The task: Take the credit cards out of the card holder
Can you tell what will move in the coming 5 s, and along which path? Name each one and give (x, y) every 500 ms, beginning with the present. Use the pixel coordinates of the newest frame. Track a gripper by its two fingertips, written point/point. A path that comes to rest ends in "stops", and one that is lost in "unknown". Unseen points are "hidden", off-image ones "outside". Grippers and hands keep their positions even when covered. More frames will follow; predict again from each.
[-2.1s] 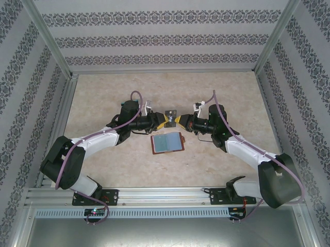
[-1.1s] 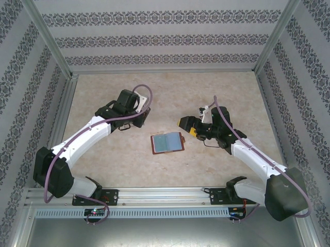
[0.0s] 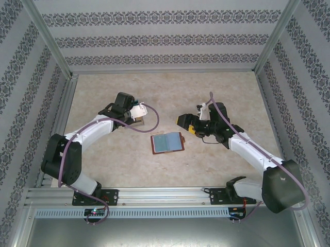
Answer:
robot's left gripper: (131, 112)/(131, 112) (130, 114)/(130, 114) (127, 107)/(129, 112) (126, 102)/(130, 109) (127, 106)/(132, 114) (125, 106)/(130, 113) (122, 101)/(127, 108) (109, 89)/(123, 93) (130, 133)/(139, 128) (148, 143)/(154, 139) (151, 144)/(158, 141)
robot's right gripper: (176, 122)/(186, 129) (175, 122)/(185, 129) (175, 123)/(185, 130) (175, 123)/(185, 129) (175, 122)/(185, 129) (175, 122)/(185, 129) (175, 122)/(185, 129) (175, 131)/(184, 134) (177, 143)/(183, 144) (175, 147)/(179, 147) (174, 147)/(178, 147)

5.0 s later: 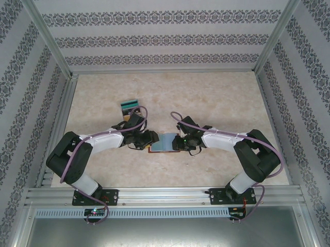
robot's left gripper: (151, 144)/(158, 141) (151, 144)/(158, 141) (153, 144)/(160, 141) (151, 143)/(158, 140) (150, 144)/(157, 142) (153, 145)/(161, 142) (157, 141)/(166, 138) (167, 141)/(175, 138) (169, 141)/(177, 138) (168, 140)/(176, 136) (151, 138)/(152, 138)
robot's right gripper: (174, 147)/(178, 147) (174, 147)/(178, 148) (174, 147)/(178, 147) (173, 147)/(177, 147) (173, 147)/(177, 147) (173, 147)/(177, 147) (173, 147)/(177, 147) (176, 147)/(180, 148) (181, 140)/(186, 141) (181, 142)/(185, 143) (167, 142)/(170, 143)

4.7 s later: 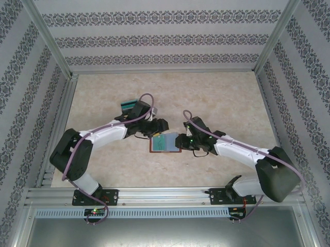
teal VIP card: (159, 142) (159, 142) (159, 142) (160, 142) (161, 142) (163, 142) (163, 142) (163, 140) (166, 134) (168, 128) (170, 122)
robot's left gripper: (161, 133)/(169, 129) (151, 141)/(151, 141) (151, 145)/(152, 145) (152, 145)/(152, 145) (152, 145)/(153, 145) (152, 145)/(153, 145) (152, 145)/(153, 145) (153, 145)/(153, 145) (153, 145)/(153, 145) (149, 135)/(155, 132) (159, 119)/(162, 115)
robot's right gripper: (176, 144)/(180, 144) (165, 144)/(169, 144) (163, 144)/(166, 145) (164, 144)/(165, 145) (168, 143)/(168, 143) (169, 142)/(171, 143) (166, 141)/(169, 142) (166, 141)/(167, 142) (179, 139)/(179, 139) (180, 133)/(180, 133) (174, 121)/(174, 121)

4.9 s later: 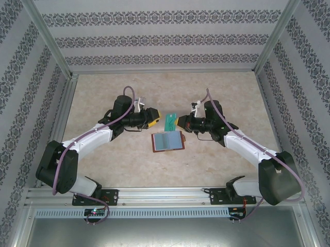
teal VIP card: (170, 122) (168, 118) (166, 115) (148, 110) (134, 105) hidden hidden hidden hidden (130, 104) (130, 105)
robot's left gripper: (158, 120)/(162, 116) (160, 118)/(163, 115) (162, 115)/(162, 115) (156, 114)/(156, 114) (134, 108)/(134, 108) (128, 108)/(128, 108) (130, 108)/(130, 108) (130, 106)/(130, 106) (130, 105)/(131, 108) (124, 97)/(126, 101) (117, 88)/(128, 96)
robot's right gripper: (175, 123)/(175, 123) (172, 116)/(172, 116) (171, 117)/(171, 117) (171, 118)/(179, 126) (176, 119)/(188, 123) (176, 120)/(189, 124) (176, 121)/(189, 126) (176, 121)/(189, 126) (176, 121)/(189, 126) (176, 122)/(188, 126) (174, 124)/(186, 128)

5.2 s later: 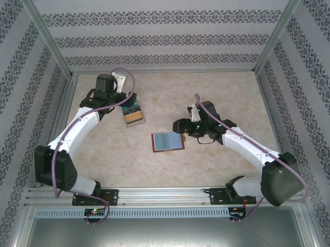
robot's left gripper: (115, 90)/(133, 96) (126, 129)/(139, 123) (144, 143)/(153, 138) (150, 142)/(158, 138) (151, 143)/(159, 139) (156, 143)/(165, 138) (159, 137)/(169, 132) (168, 139)/(178, 134) (170, 139)/(180, 135) (172, 139)/(182, 135) (162, 131)/(171, 127)
robot's right gripper: (173, 128)/(183, 131) (177, 140)/(184, 141) (175, 146)/(179, 146) (175, 146)/(178, 147) (174, 146)/(178, 147) (174, 146)/(178, 147) (174, 146)/(178, 147) (179, 144)/(184, 145) (185, 139)/(190, 141) (184, 139)/(189, 141) (173, 137)/(177, 138)

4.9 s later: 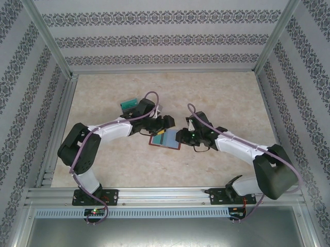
teal card with black stripe: (159, 137) (159, 137) (159, 137) (159, 137) (161, 138) (163, 138) (163, 138) (162, 138) (163, 138) (166, 139) (169, 139)
robot's left gripper: (166, 130)/(175, 126) (156, 132)/(156, 132) (154, 138)/(154, 138) (154, 139)/(154, 138) (154, 139)/(154, 139) (154, 139)/(154, 139) (153, 139)/(156, 138) (159, 136)/(161, 135) stops
robot's right gripper: (176, 138)/(180, 140) (167, 137)/(170, 138) (164, 138)/(167, 139) (163, 138)/(165, 139) (164, 138)/(164, 138) (169, 140)/(170, 140) stops

